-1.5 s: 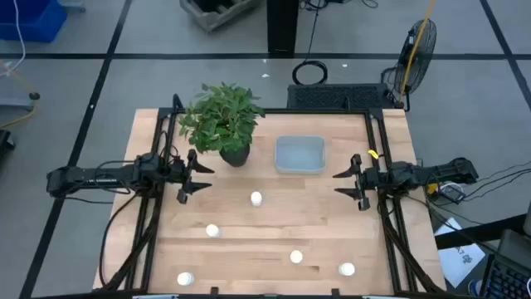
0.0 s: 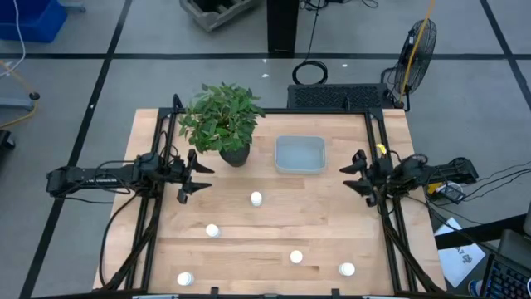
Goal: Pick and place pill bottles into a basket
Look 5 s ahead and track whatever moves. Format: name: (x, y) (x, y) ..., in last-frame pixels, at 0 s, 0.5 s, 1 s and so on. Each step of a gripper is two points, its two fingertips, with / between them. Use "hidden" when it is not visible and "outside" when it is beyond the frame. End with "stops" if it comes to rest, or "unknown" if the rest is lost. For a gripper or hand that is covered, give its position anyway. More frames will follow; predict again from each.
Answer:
white pill bottle: (347, 269) (347, 269) (347, 269) (347, 269) (347, 269) (347, 269) (347, 269) (346, 268) (330, 248) (313, 212) (302, 154)
robot's right gripper: (344, 182)/(340, 172) (347, 165)/(343, 159) (338, 205)/(338, 204) (338, 258)/(329, 242) (342, 275)/(340, 255) (347, 277)/(347, 258) (349, 277)/(349, 259) (349, 273)/(349, 262) (333, 257)/(333, 247) (312, 215)/(313, 205) (302, 156)/(304, 149)

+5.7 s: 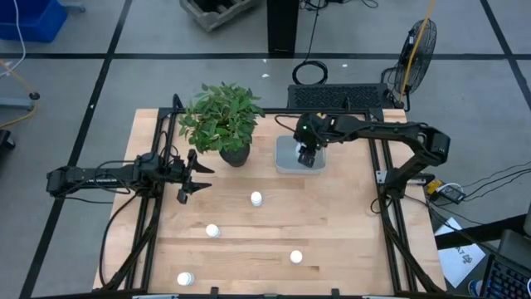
white pill bottle: (296, 257) (296, 257) (296, 257) (296, 257) (296, 257) (296, 257) (296, 257) (296, 257) (296, 257) (295, 230) (291, 183)
robot's right gripper: (299, 150)/(301, 144) (303, 153)/(306, 147) (305, 153)/(309, 143) (304, 169)/(306, 156) (302, 252)/(295, 232) (295, 263)/(289, 244) (296, 266)/(290, 247) (296, 267)/(290, 248) (295, 264)/(292, 252) (292, 246)/(290, 237) (284, 177)/(285, 168)

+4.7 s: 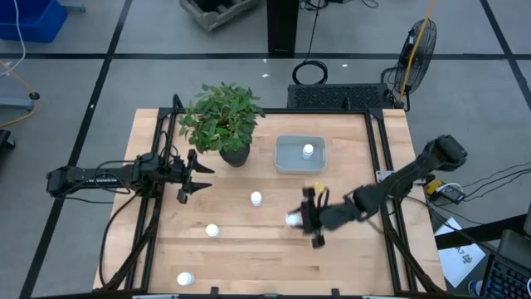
white pill bottle: (295, 219) (289, 165) (286, 148) (291, 148) stops
robot's right gripper: (290, 223)/(289, 214) (283, 161)/(285, 153) (282, 149)/(285, 142) (285, 148)/(288, 142) (287, 149)/(290, 143) (284, 148)/(288, 139) (274, 177)/(275, 163) (273, 207)/(271, 190) (261, 201)/(262, 184) (253, 203)/(254, 187) (254, 205)/(254, 193)

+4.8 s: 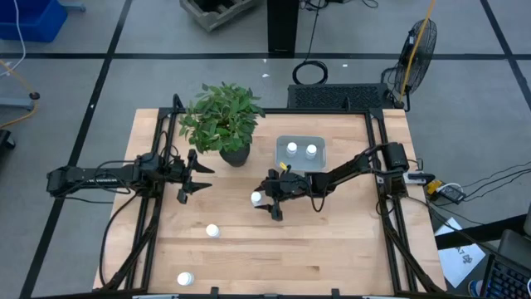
white pill bottle: (256, 199) (257, 200) (267, 193) (292, 169) (300, 158) (295, 160) (289, 161) stops
robot's right gripper: (254, 205)/(254, 190) (255, 203)/(254, 195) (262, 194)/(263, 186) (292, 169)/(295, 161) (298, 157)/(301, 151) (292, 160)/(295, 154) (286, 162)/(289, 156) (283, 163)/(287, 156) (282, 163)/(286, 154) (273, 201)/(272, 189) (244, 233)/(241, 214)

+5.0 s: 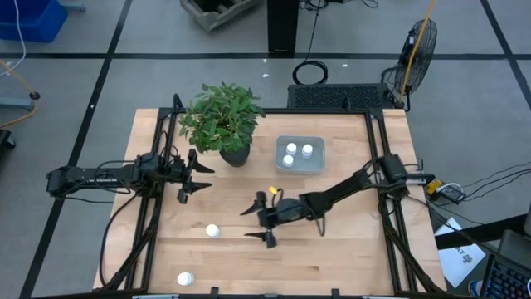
robot's left gripper: (215, 172)/(212, 184) (215, 172)/(212, 184) (215, 172)/(212, 184) (215, 172)/(212, 184) (215, 172)/(212, 184) (213, 159)/(213, 171) (212, 162)/(211, 174) (212, 174)/(208, 183) (212, 201)/(206, 213) (208, 213)/(205, 225) (209, 211)/(206, 223)
robot's right gripper: (244, 233)/(241, 214) (223, 235)/(220, 216) (232, 235)/(227, 218) (283, 221)/(283, 219) (325, 205)/(325, 205) (337, 199)/(337, 199) stops

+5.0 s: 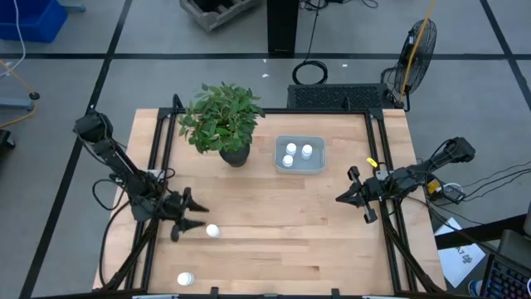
white pill bottle: (213, 231) (213, 231) (213, 231) (213, 231) (213, 230) (214, 228) (230, 216) (253, 204) (284, 189) (302, 171) (308, 158)
robot's left gripper: (209, 211)/(206, 223) (211, 209)/(207, 226) (211, 217)/(207, 235) (218, 220)/(217, 239) (216, 224)/(215, 239) (217, 223)/(217, 232) (227, 209)/(228, 218) (256, 200)/(257, 210) (288, 180)/(290, 190) (308, 163)/(312, 172) (308, 151)/(313, 158)

